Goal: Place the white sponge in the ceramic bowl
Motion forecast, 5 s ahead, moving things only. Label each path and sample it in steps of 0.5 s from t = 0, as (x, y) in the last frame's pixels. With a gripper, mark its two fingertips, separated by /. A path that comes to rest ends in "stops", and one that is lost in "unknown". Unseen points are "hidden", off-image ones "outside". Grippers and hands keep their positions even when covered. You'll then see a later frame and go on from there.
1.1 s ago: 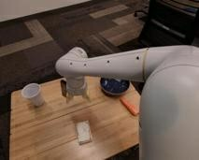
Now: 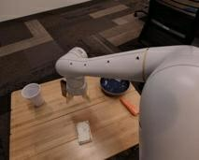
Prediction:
robot's right gripper: (70, 105)/(89, 103) (70, 105)/(89, 103) (70, 105)/(89, 103) (70, 105)/(89, 103) (61, 111)/(81, 108) (62, 120)/(82, 117) (68, 127)/(88, 123) (72, 132)/(91, 127) (72, 135)/(91, 129) (74, 135)/(93, 129) (79, 132)/(87, 130)

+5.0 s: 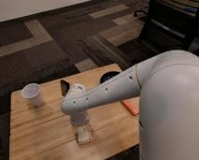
white sponge: (84, 133) (84, 129) (90, 117) (97, 109) (100, 107) (107, 101) (119, 91) (122, 81) (116, 78) stops
robot's right gripper: (79, 132)/(87, 130) (79, 128)/(86, 127) (90, 114)/(96, 113) (93, 109)/(100, 108) (93, 109)/(100, 108) (104, 102)/(111, 100) (116, 89)/(122, 88) (117, 81)/(122, 79) (110, 79)/(116, 76) stops

